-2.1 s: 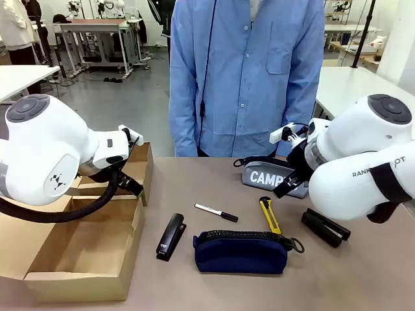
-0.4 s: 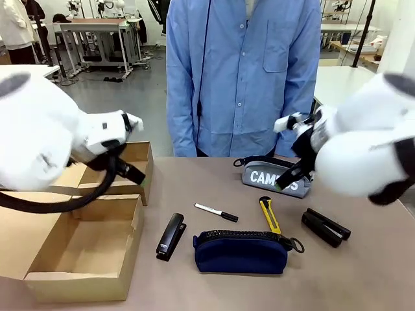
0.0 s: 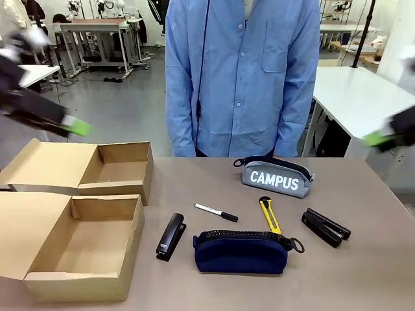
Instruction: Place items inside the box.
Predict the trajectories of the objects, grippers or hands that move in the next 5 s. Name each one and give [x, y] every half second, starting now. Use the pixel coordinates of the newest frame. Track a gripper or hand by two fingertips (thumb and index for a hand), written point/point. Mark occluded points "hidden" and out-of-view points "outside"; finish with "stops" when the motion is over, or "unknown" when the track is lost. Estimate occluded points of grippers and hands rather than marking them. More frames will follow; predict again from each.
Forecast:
yellow utility knife: [270, 216] [270, 216] [270, 216] [270, 216] [270, 216] [271, 216] [215, 197] [121, 165] [113, 177] stops
hand on the left: outside outside outside outside [234, 166]/[239, 172] [261, 200]/[273, 206] [214, 198]/[218, 205] [126, 161]/[117, 166] [158, 142]/[150, 148] outside outside
robot's left gripper: [99, 134]/[82, 132] outside outside stops
robot's right gripper: [365, 152]/[351, 147] outside outside outside outside outside outside outside outside [314, 219]/[331, 254] [282, 240]/[298, 282]

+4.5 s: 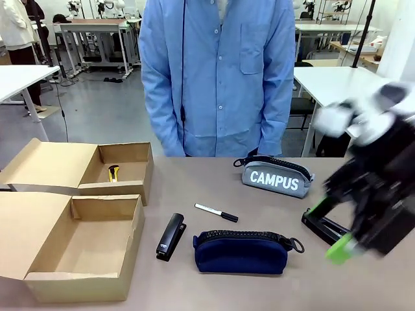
black stapler: [171, 237] [171, 237] [171, 237] [171, 237] [176, 225] [171, 179] [135, 149] [102, 174] stops
hand on the left: outside outside outside [196, 173]/[189, 186] [188, 216]/[174, 236] [174, 176]/[165, 196] [142, 146]/[135, 160] [116, 174]/[107, 181] [114, 174]/[107, 181] outside outside
robot's right gripper: [314, 219]/[331, 254] [282, 240]/[298, 282] [240, 234]/[248, 273] [240, 228]/[245, 260] [281, 183]/[284, 208] outside [412, 180]/outside [298, 206]/[313, 239] [235, 254]/[246, 296] [240, 226]/[245, 258] [241, 234]/[242, 263]

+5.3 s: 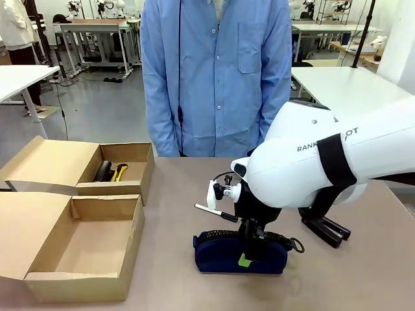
navy blue pencil case: [241, 252] [241, 255] [240, 263] [229, 263] [190, 236] [151, 210] [96, 198] [67, 219] [60, 226] [67, 228] [72, 232]
hand on the left: outside outside outside outside outside [225, 187]/[218, 196] [223, 206]/[228, 216] outside outside outside outside
robot's right gripper: [240, 246]/[240, 260] [242, 253]/[242, 257] [242, 258]/[242, 260] [231, 258]/[231, 260] [145, 196]/[143, 197] [147, 199]/[144, 199] [110, 190]/[107, 189] [75, 207]/[71, 205] [75, 211]/[72, 210] [80, 214]/[77, 212] [87, 218]/[84, 217]

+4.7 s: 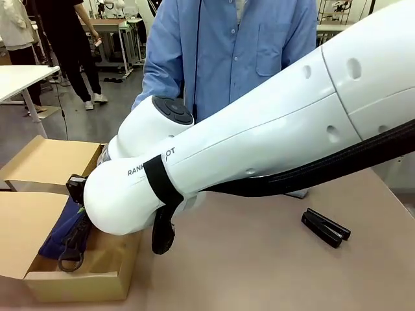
navy blue pencil case: [71, 228] [74, 235] [76, 240] [75, 240] [77, 238] stops
gray CAMPUS pencil case: [276, 177] [276, 177] [276, 177] [276, 177] [276, 177] [276, 177] [276, 177] [276, 177] [276, 177] [276, 177] [241, 172]
hand on the left: outside outside [172, 130]/[165, 137] outside outside outside outside outside [210, 141]/[206, 150] [260, 142]/[264, 158] [239, 143]/[241, 158]
robot's right gripper: [84, 214]/[81, 213] [88, 223]/[85, 221] [87, 235]/[84, 233] [88, 238]/[74, 232] [90, 242]/[66, 232] [92, 234]/[55, 215] [92, 219]/[54, 193] [122, 132]/[105, 91] [114, 150]/[91, 111] [225, 145]/[213, 101] [285, 149]/[285, 99]

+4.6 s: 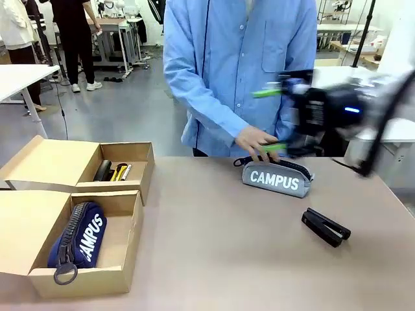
gray CAMPUS pencil case: [276, 177] [233, 171] [189, 165] [145, 159] [132, 164] [135, 169] stops
hand on the left: [273, 143]/[278, 159] [231, 143]/[232, 157] [189, 143]/[185, 155] [147, 143]/[139, 153] [135, 157]/[124, 158] [142, 167]/[128, 165] [147, 156]/[133, 157] [151, 138]/[139, 143] outside outside outside
robot's right gripper: [257, 146]/[251, 98] [285, 149]/[285, 99] [285, 149]/[285, 99] [294, 151]/[297, 100] [345, 177]/[349, 129] [374, 198]/[374, 159] [376, 199]/[378, 157] [376, 199]/[378, 157] [357, 202]/[342, 183] [352, 189]/[333, 178] [341, 190]/[320, 190]

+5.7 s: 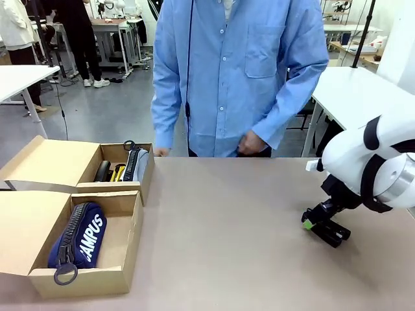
black stapler: [326, 227] [326, 227] [329, 226] [321, 219] [285, 222] [236, 232] [226, 212] [215, 193] stops
cardboard box with hinged lid: [85, 169] [85, 169] [102, 157] [111, 165] [115, 169] stops
hand on the left: [167, 155]/[162, 161] [84, 127]/[80, 141] [95, 122]/[95, 132] [122, 131]/[118, 138] [144, 132]/[133, 139] [152, 133]/[138, 138] [151, 142]/[140, 142] [152, 143]/[141, 143] [152, 144]/[142, 144] [154, 145]/[144, 146] [169, 141]/[164, 147]
hand on the right: [239, 148]/[242, 154] [140, 147]/[134, 152] [136, 162]/[131, 174] [137, 163]/[136, 173] [136, 162]/[137, 173] [136, 162]/[137, 178] [138, 165]/[138, 178] [138, 168]/[138, 176] [137, 174]/[138, 182] [139, 181]/[139, 189] [179, 172]/[183, 179]
robot's right gripper: [326, 218]/[306, 225] [317, 224]/[312, 226] [315, 223]/[315, 224] [319, 220]/[311, 222] [278, 203]/[265, 200] [224, 229]/[210, 222] [220, 213]/[206, 205] [212, 196]/[200, 184] [215, 191]/[204, 179] stops

